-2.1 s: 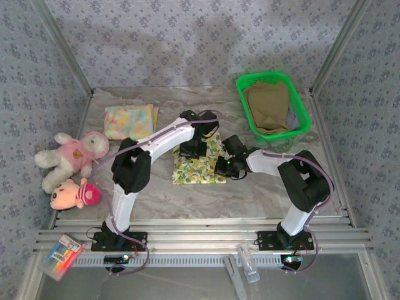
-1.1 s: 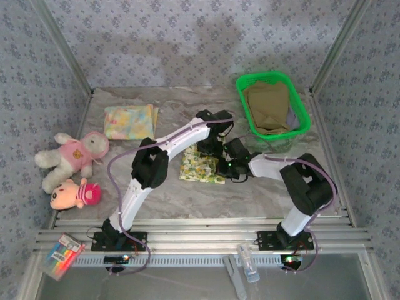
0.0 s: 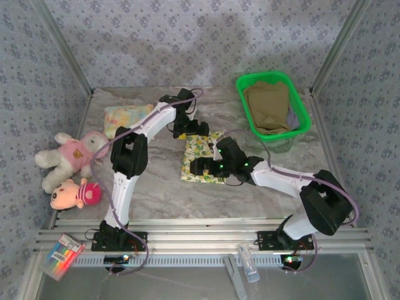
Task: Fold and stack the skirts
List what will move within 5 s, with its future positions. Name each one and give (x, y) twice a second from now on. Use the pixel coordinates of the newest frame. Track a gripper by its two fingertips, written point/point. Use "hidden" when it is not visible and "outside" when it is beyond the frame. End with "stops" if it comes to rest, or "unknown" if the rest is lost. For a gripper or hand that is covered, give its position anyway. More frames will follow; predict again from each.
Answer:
lemon print skirt: (204, 157) (206, 159) (208, 160) (209, 161) (211, 165) stops
robot's left gripper: (186, 138)/(205, 137) (187, 147)/(205, 143) (176, 159)/(194, 153) (183, 154)/(201, 152) (189, 174)/(208, 171) (189, 157)/(202, 157) (197, 155)/(197, 155) (199, 150)/(200, 150) (181, 155)/(199, 156) (181, 168)/(200, 165) (189, 167)/(197, 164)
robot's right gripper: (191, 168)/(208, 170) (199, 175)/(217, 175) (220, 162)/(240, 160) (227, 162)/(239, 167) (221, 148)/(230, 150) (219, 148)/(228, 149) (222, 158)/(229, 159) (224, 161)/(232, 162) (231, 154)/(244, 156) (230, 156)/(243, 159) (228, 159)/(241, 161)

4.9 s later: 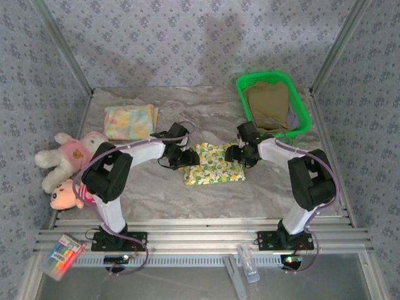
lemon print skirt: (214, 164) (210, 163) (185, 145) (155, 122) (141, 112) (133, 115) (128, 118) (124, 120) stops
robot's left gripper: (186, 167)/(197, 165) (193, 164)/(193, 164) (169, 138)/(169, 138) (141, 113)/(141, 113) (129, 103)/(129, 103) (120, 106)/(120, 106) (103, 115)/(103, 115) (89, 111)/(107, 100) (115, 123)/(131, 111) (118, 122)/(132, 109) (108, 123)/(121, 107)
robot's right gripper: (228, 158)/(241, 161) (226, 158)/(239, 161) (224, 140)/(243, 145) (227, 142)/(246, 147) (230, 144)/(250, 149) (232, 145)/(252, 151) (233, 145)/(254, 151) (235, 145)/(256, 150) (240, 144)/(261, 151) (252, 138)/(274, 144) (268, 116)/(288, 118)

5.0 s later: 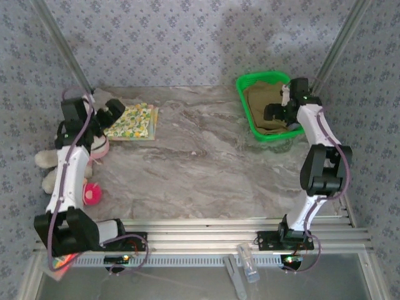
olive brown skirt: (267, 107) (267, 107) (265, 92) (244, 118) (223, 144) (202, 170) (202, 170) (202, 170) (202, 171) (203, 142) (199, 124)
robot's left gripper: (108, 122)/(121, 106) (113, 148)/(126, 131) (122, 147)/(134, 132) (137, 142)/(151, 129) (142, 142)/(157, 130) (155, 164)/(174, 157) (176, 191)/(191, 201) (182, 191)/(193, 200) (181, 190)/(182, 190) (144, 127)/(145, 127) (137, 100)/(137, 100)
robot's right gripper: (268, 116)/(289, 118) (271, 120)/(273, 120) (276, 70)/(276, 70) (215, 58)/(215, 58) (204, 94)/(204, 94) (232, 148)/(232, 148) (239, 148)/(239, 148) (241, 149)/(241, 149) (244, 145)/(245, 145) (250, 109)/(250, 109) (256, 99)/(256, 99)

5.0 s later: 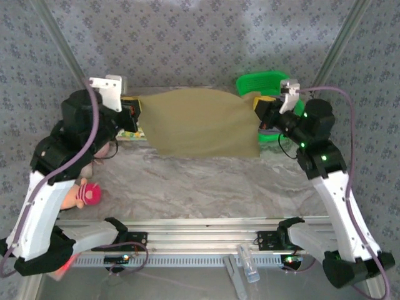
olive brown skirt: (199, 124) (199, 136) (198, 148) (197, 160) (199, 157) (202, 152) stops
robot's left gripper: (137, 100)/(137, 100) (148, 100)/(148, 100) (151, 105)/(172, 101) (170, 152)/(189, 145) (174, 150)/(193, 143) (178, 141)/(197, 135) (174, 134)/(193, 125) (143, 160)/(161, 147) (133, 171)/(149, 156) stops
robot's right gripper: (256, 99)/(256, 99) (247, 112)/(248, 112) (220, 120)/(240, 121) (221, 149)/(242, 153) (226, 168)/(246, 174) (231, 164)/(250, 171) (244, 164)/(260, 174) (251, 172)/(260, 177) (248, 177)/(254, 181) stops

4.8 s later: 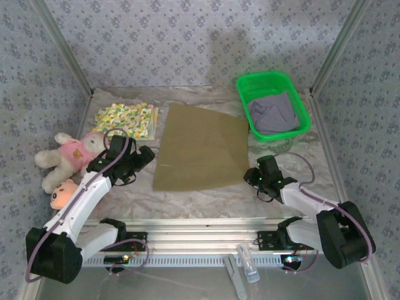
olive brown skirt: (201, 150) (201, 150) (201, 150) (200, 150) (200, 150) (200, 150) (200, 150) (200, 151) (202, 159) (198, 153) (196, 145)
robot's left gripper: (133, 171)/(150, 156) (132, 171)/(149, 156) (133, 172)/(150, 157) (134, 172)/(151, 157) (135, 173)/(151, 158) (143, 189)/(155, 177) (149, 192)/(158, 184) (154, 191)/(158, 188) (151, 194)/(152, 194) (139, 173)/(139, 173) (145, 125)/(145, 124)
robot's right gripper: (247, 176)/(253, 180) (245, 172)/(251, 176) (245, 176)/(252, 180) (244, 173)/(250, 177) (244, 174)/(249, 178) (247, 177)/(247, 177) (247, 177)/(247, 177) (247, 177)/(247, 177) (249, 190)/(249, 190) (246, 174)/(246, 174) (249, 133)/(249, 134)

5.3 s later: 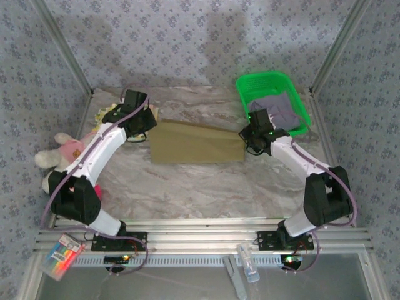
olive brown skirt: (195, 143) (195, 143) (196, 143) (195, 144) (195, 145) (195, 153) (196, 161) (196, 167) (196, 165) stops
robot's left gripper: (147, 123)/(148, 123) (149, 121)/(149, 121) (155, 121)/(155, 121) (152, 119)/(170, 110) (170, 143)/(187, 134) (171, 166)/(189, 157) (162, 162)/(179, 150) (165, 152)/(181, 141) (165, 149)/(181, 140) (162, 145)/(179, 135) (156, 182)/(173, 168)
robot's right gripper: (247, 136)/(247, 137) (249, 136)/(249, 136) (246, 139)/(246, 139) (237, 119)/(251, 133) (210, 134)/(229, 141) (211, 159)/(230, 161) (202, 157)/(220, 157) (192, 149)/(209, 151) (213, 145)/(231, 150) (224, 143)/(241, 149) (233, 165)/(251, 175)

